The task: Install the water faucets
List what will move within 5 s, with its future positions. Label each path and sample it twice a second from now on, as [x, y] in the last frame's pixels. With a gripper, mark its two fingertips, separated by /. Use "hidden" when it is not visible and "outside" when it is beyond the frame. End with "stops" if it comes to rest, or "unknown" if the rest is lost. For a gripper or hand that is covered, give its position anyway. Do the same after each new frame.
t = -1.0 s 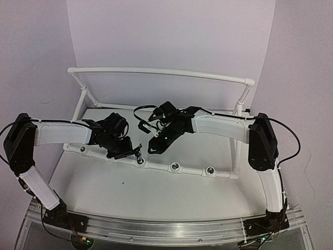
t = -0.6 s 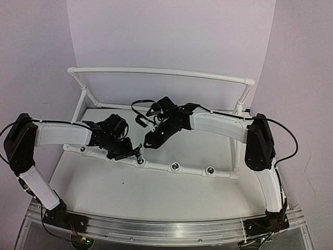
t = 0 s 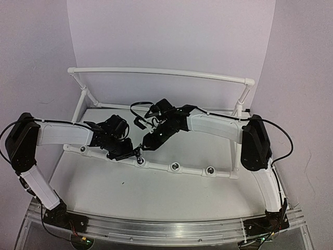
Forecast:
left gripper: [137, 153]/[137, 150] [138, 153]/[138, 151] [139, 154]/[138, 151] [139, 154]/[138, 152] [134, 144]/[131, 141] [139, 142]/[133, 140] [145, 145]/[140, 144] [138, 148]/[143, 143] [136, 151]/[143, 148] [134, 158]/[144, 154] [132, 158]/[143, 156]
right gripper: [142, 149]/[144, 151] [140, 147]/[142, 149] [138, 149]/[140, 151] [136, 151]/[138, 153] [139, 155]/[141, 157] [156, 154]/[159, 156] [186, 164]/[188, 166] [191, 169]/[193, 172] stops

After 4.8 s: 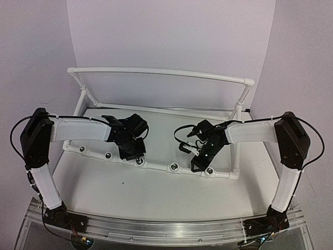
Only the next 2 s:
left gripper: [133, 159]/[143, 156] [131, 158]/[143, 158] [125, 143]/[141, 143] [98, 139]/[111, 137] [82, 136]/[94, 133]
right gripper: [191, 169]/[193, 172] [191, 169]/[193, 172] [191, 162]/[194, 165] [219, 141]/[225, 146] [236, 129]/[245, 135]

